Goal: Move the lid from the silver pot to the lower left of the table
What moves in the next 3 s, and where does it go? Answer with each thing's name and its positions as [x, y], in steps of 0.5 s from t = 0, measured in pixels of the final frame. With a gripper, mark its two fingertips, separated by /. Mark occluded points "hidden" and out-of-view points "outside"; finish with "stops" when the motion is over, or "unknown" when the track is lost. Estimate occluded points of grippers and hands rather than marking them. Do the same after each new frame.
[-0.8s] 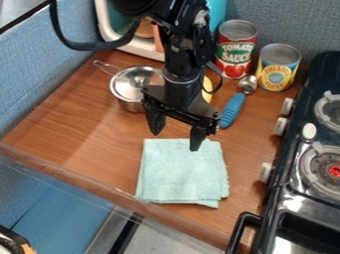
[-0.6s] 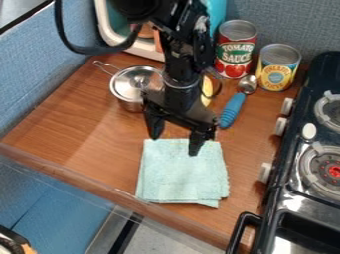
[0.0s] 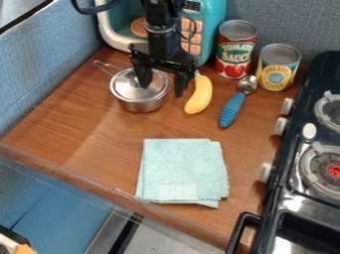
silver pot lid: [139, 84] [139, 84] [138, 84] [135, 84] [120, 86] [96, 103] [80, 129]
black robot gripper: [144, 88]/[178, 97] [134, 77]/[163, 85] [132, 83]/[149, 87] [131, 86]/[142, 89] [116, 87]/[126, 90] [90, 103]/[101, 105] [73, 130]/[84, 131]

